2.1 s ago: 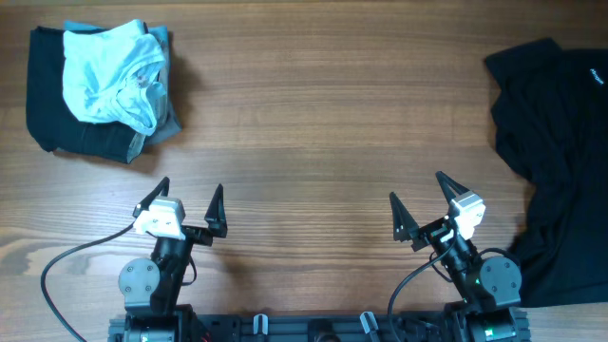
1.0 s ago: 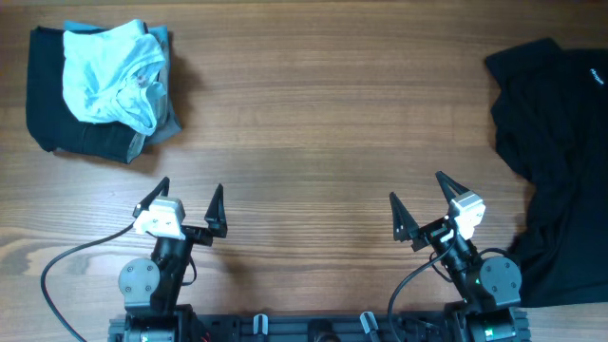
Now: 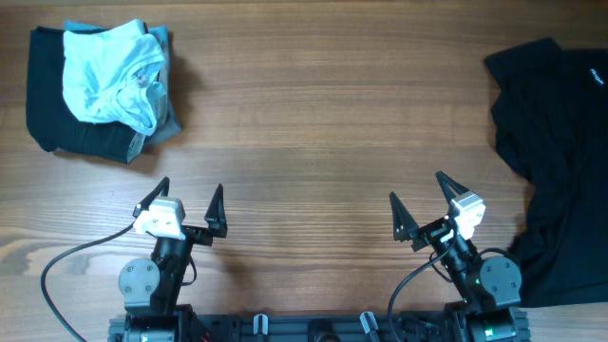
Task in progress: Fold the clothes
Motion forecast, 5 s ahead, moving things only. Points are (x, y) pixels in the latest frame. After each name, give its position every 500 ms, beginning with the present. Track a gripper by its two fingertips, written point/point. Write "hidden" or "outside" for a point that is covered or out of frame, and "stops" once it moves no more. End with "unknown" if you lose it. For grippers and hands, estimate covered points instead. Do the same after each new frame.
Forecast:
black polo shirt: (568, 169) (568, 169) (568, 169) (568, 169) (568, 169) (567, 169) (565, 169) (546, 168) (464, 164) (421, 161) (421, 161)
robot's left gripper: (168, 179)/(217, 185) (166, 177)/(216, 184) (176, 176)/(225, 187) (159, 158)/(215, 174) (172, 122)/(221, 125) (185, 129)/(229, 130) (184, 129)/(229, 130) (182, 127)/(227, 128) (133, 114)/(190, 116) (134, 113)/(190, 114) (233, 114)/(269, 119)
robot's right gripper: (392, 195)/(436, 174) (392, 195)/(436, 174) (395, 192)/(437, 173) (405, 179)/(450, 161) (378, 134)/(422, 129) (494, 80)/(524, 104) (488, 115)/(512, 132) (471, 106)/(472, 106) (281, 146)/(299, 140) (329, 106)/(369, 104) (399, 106)/(439, 120)

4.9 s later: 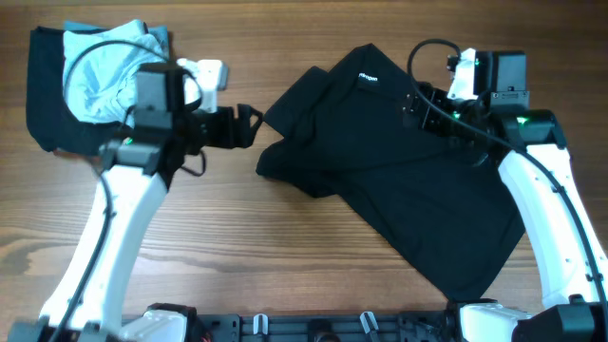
black polo shirt: (421, 161) (421, 161) (419, 161) (405, 160) (358, 156) stops
robot's left gripper: (221, 113)/(259, 117) (268, 114)/(280, 116) (266, 117)/(284, 119) (231, 114)/(232, 114) (182, 128)/(202, 121) (193, 115)/(211, 109) (231, 128)/(253, 125) (236, 131)/(259, 128) stops
robot's right gripper: (397, 104)/(436, 117) (399, 112)/(439, 126) (399, 115)/(439, 129) (403, 125)/(444, 140) (432, 122)/(464, 139) (479, 90)/(502, 107) (466, 96)/(482, 108) (486, 110)/(487, 110) (463, 106)/(479, 119) (462, 100)/(481, 112) (457, 89)/(478, 99)

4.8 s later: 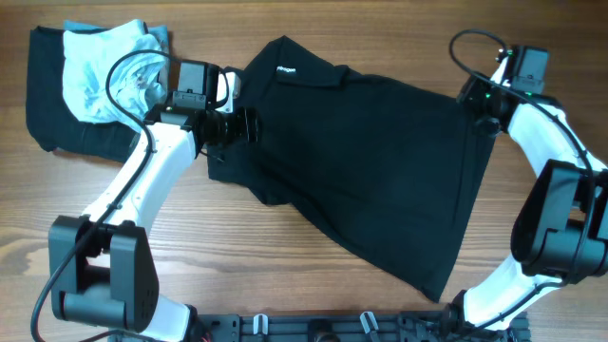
robot's right gripper: (461, 89)/(483, 100) (464, 96)/(482, 105) (466, 103)/(472, 106) (502, 113)/(505, 115) (492, 105)/(512, 120) (480, 114)/(498, 129) (475, 120)/(491, 133) (486, 112)/(500, 125) (488, 119)/(491, 122) (505, 112)/(509, 117) (487, 139)/(495, 146)

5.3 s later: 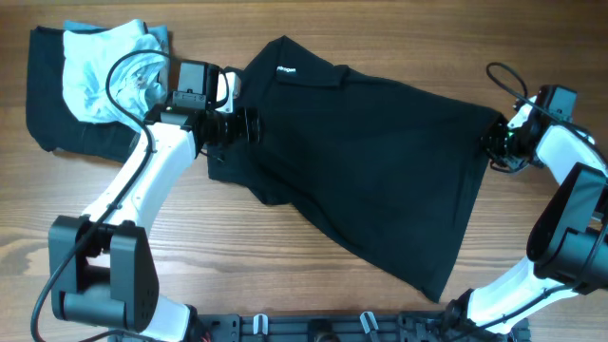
black polo shirt: (360, 157) (360, 157) (360, 157) (360, 157) (360, 157) (360, 157) (360, 157) (360, 157) (405, 160) stops
robot's left gripper: (231, 131)/(264, 128) (231, 132)/(264, 128) (231, 132)/(264, 129) (231, 132)/(264, 129) (232, 133)/(266, 129) (236, 132)/(262, 130) (233, 132)/(265, 129) (233, 131)/(266, 128) (232, 131)/(267, 127) (235, 133)/(264, 131) (240, 171)/(268, 169)
robot's right gripper: (474, 140)/(482, 148) (472, 141)/(483, 151) (478, 144)/(479, 144) (487, 142)/(489, 143) (495, 137)/(500, 141) (484, 152)/(484, 152) (535, 137)/(538, 141) (458, 147)/(463, 152) (539, 151)/(539, 152) (549, 83)/(559, 99) (519, 78)/(535, 96)

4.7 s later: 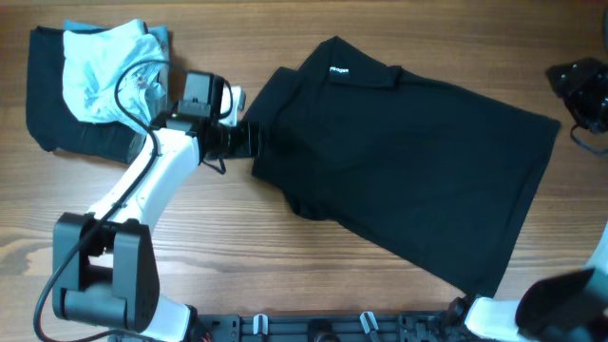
black polo shirt: (407, 158) (407, 158) (378, 169) (372, 171) (372, 171) (371, 172) stops
robot's left gripper: (234, 145)/(264, 144) (257, 173)/(270, 173) (227, 195)/(227, 195) (212, 196)/(238, 194) (251, 220)/(272, 220) (258, 233)/(270, 233) (276, 247)/(276, 247) (276, 231)/(276, 231) (270, 244)/(294, 246) (250, 247)/(274, 248) (248, 240)/(273, 235)
robot's right gripper: (548, 70)/(561, 88) (498, 89)/(516, 106) (460, 118)/(480, 134) (454, 127)/(476, 143) stops

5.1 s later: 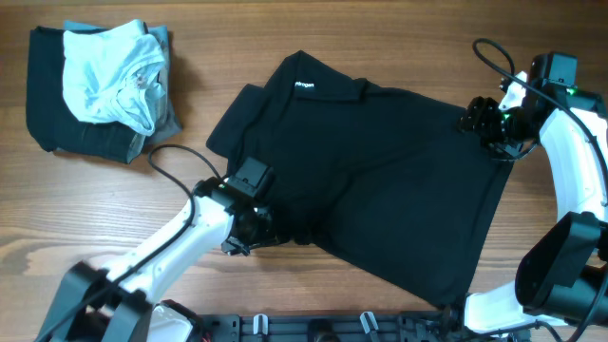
black polo shirt: (371, 176) (370, 176) (366, 177) (363, 178) (362, 179) (356, 177) (335, 173) (314, 169) (314, 167) (358, 148) (365, 145)
robot's left gripper: (248, 244)/(272, 238) (261, 244)/(261, 244) (239, 256)/(239, 256) (215, 264)/(240, 258) (265, 138)/(265, 138) (239, 129)/(239, 129) (192, 134)/(195, 133) (206, 118)/(215, 116) (218, 124)/(229, 122) (216, 132)/(232, 129) (212, 168)/(233, 163)
robot's right gripper: (453, 126)/(478, 144) (453, 126)/(478, 144) (453, 126)/(478, 144) (452, 126)/(478, 144) (452, 125)/(479, 145) (450, 127)/(480, 146) (448, 137)/(478, 155) (448, 117)/(470, 130) (461, 111)/(462, 112) (516, 45)/(552, 65) (506, 68)/(537, 97)

